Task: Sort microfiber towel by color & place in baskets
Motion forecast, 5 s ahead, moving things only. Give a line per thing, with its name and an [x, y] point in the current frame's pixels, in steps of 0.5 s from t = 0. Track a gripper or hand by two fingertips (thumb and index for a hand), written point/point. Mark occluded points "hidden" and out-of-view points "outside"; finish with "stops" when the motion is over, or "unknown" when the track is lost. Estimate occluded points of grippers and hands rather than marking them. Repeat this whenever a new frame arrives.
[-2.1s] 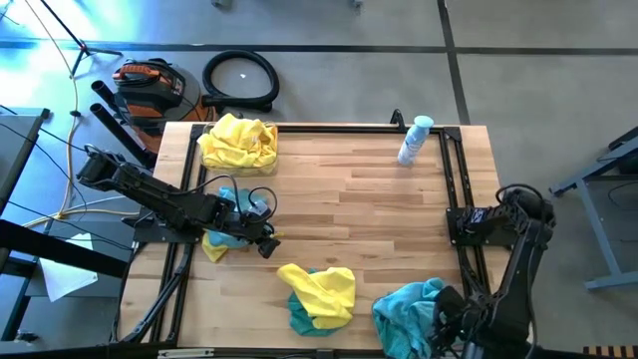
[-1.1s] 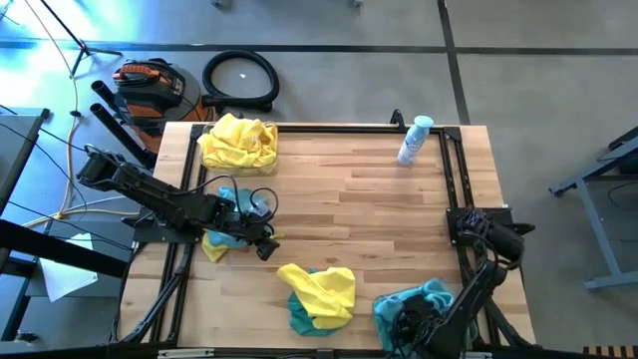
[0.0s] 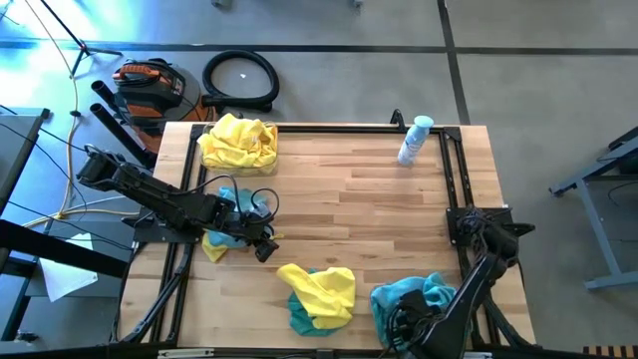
yellow microfiber towel: [322, 294] [322, 294] [322, 294] [322, 294] [322, 294] [322, 294] [321, 285] [316, 238] [311, 191] [243, 125] [246, 122]
robot's left gripper: [274, 241]/[278, 248] [273, 245]/[277, 252] [277, 246]/[279, 254] [289, 226]/[292, 235] [314, 236]/[317, 247] [329, 264]/[328, 275] [333, 277]/[332, 286] [328, 262]/[328, 263] [292, 178]/[292, 178] [224, 94]/[224, 94] [248, 101]/[248, 101]
robot's right gripper: [410, 318]/[424, 314] [392, 313]/[406, 307] [353, 257]/[362, 249] [359, 229]/[362, 225] [383, 219]/[385, 215] [391, 218]/[393, 213] [394, 219]/[396, 213] [393, 218]/[395, 212] [392, 217]/[394, 212] [390, 207]/[393, 203] [390, 197]/[394, 193]

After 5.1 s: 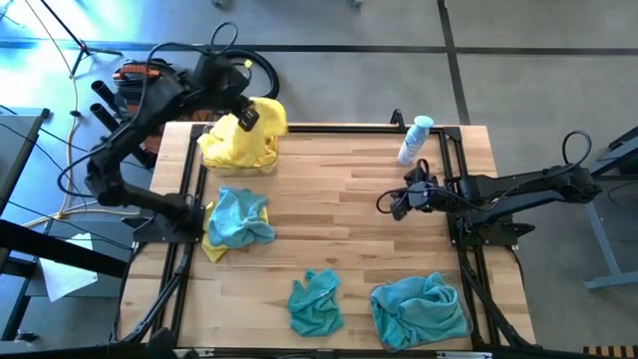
yellow microfiber towel: [249, 125] [246, 137] [242, 127] [241, 126] [242, 136] [241, 139] stops
robot's left gripper: [250, 103]/[250, 103] [216, 128]/[216, 128] [241, 120]/[241, 120] [239, 82]/[239, 82] [226, 137]/[226, 137] [229, 124]/[229, 124] [247, 146]/[247, 146] [250, 164]/[251, 164] [250, 161]/[255, 161] [247, 142]/[252, 141] [235, 123]/[241, 123]

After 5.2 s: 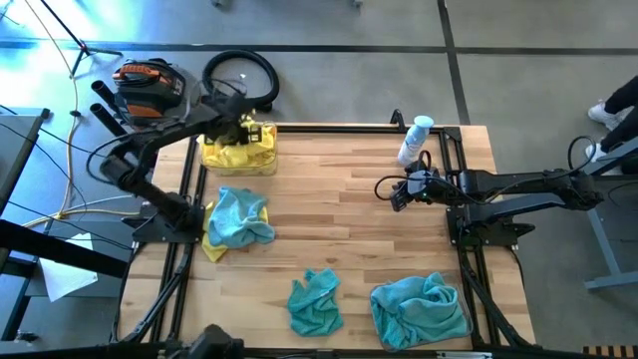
robot's left gripper: [238, 141]/[243, 141] [243, 155]/[249, 155] [242, 145]/[249, 144] [236, 142]/[243, 140] [238, 160]/[245, 159] [250, 166]/[256, 166] [257, 194]/[262, 195] [263, 210]/[266, 214] [253, 222]/[255, 227] [237, 228]/[239, 233] [238, 232]/[240, 237]
robot's right gripper: [392, 187]/[397, 184] [392, 187]/[397, 184] [392, 187]/[397, 184] [392, 187]/[397, 184] [392, 187]/[397, 184] [391, 191]/[396, 188] [391, 195]/[395, 191] [371, 206]/[373, 201] [343, 236]/[345, 229] [319, 293]/[320, 275] [318, 313]/[317, 296]

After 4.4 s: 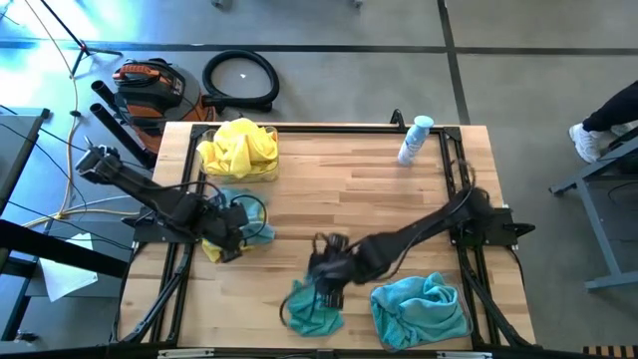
teal microfiber towel: [314, 304] [314, 304] [314, 303] [316, 294] [344, 279] [382, 293] [408, 320] [399, 315] [403, 309] stops
robot's right gripper: [320, 282]/[322, 264] [318, 314]/[317, 296] [319, 309]/[318, 296] [319, 296]/[319, 295] [339, 274]/[340, 274] [395, 294]/[395, 294] [420, 313]/[420, 313] [394, 316]/[394, 316] [388, 308]/[389, 304] [387, 313]/[388, 302] [402, 313]/[404, 302]

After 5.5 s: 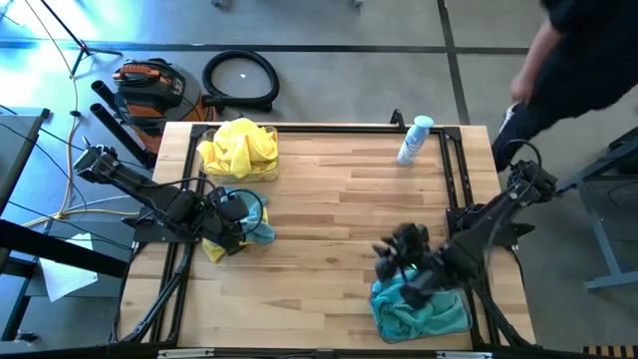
light blue microfiber towel: [238, 218] [238, 218] [238, 219] [246, 225] [302, 234] [316, 229] [333, 230] [354, 242] [394, 275] [419, 297] [421, 302]
hand on the left: [512, 97]/[517, 103] [547, 166]/[554, 174] [599, 184]/[609, 191] outside outside outside outside outside outside outside [509, 38]/[503, 49]
robot's left gripper: [244, 217]/[246, 222] [242, 225]/[243, 229] [242, 225]/[243, 228] [259, 220]/[259, 220] [289, 211]/[289, 211] [317, 211]/[317, 211] [328, 208]/[328, 208] [316, 208]/[317, 216] [311, 209]/[313, 219] [307, 213]/[310, 222] [307, 213]/[310, 222]
robot's right gripper: [374, 248]/[382, 242] [352, 230]/[360, 224] [343, 228]/[350, 221] [329, 222]/[335, 214] [314, 212]/[318, 200] [315, 219]/[318, 206] [319, 222]/[321, 215] [350, 238]/[350, 237] [415, 277]/[415, 277] [408, 309]/[409, 309] [406, 320]/[407, 318]

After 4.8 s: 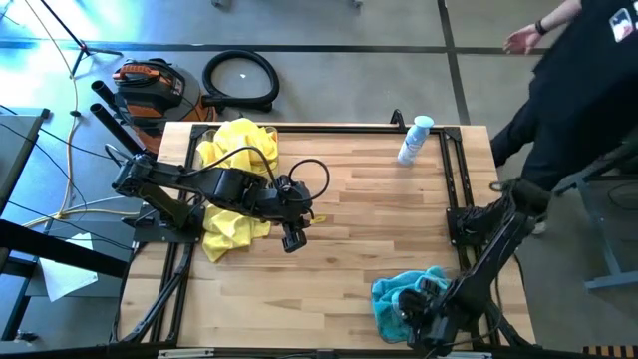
robot's left gripper: [307, 213]/[310, 222] [307, 215]/[310, 223] [307, 215]/[310, 223] [307, 215]/[310, 224] [307, 215]/[310, 224] [307, 215]/[310, 224] [306, 215]/[309, 224] [302, 217]/[305, 226] [302, 218]/[305, 227] [303, 218]/[305, 227] [290, 215]/[291, 224]
robot's right gripper: [406, 322]/[407, 320] [401, 328]/[404, 321] [408, 330]/[411, 321] [420, 320]/[424, 312] [418, 318]/[422, 310] [415, 312]/[420, 302] [423, 306]/[430, 295] [426, 317]/[435, 306] [419, 309]/[430, 301] [423, 309]/[435, 302] [413, 305]/[424, 294]

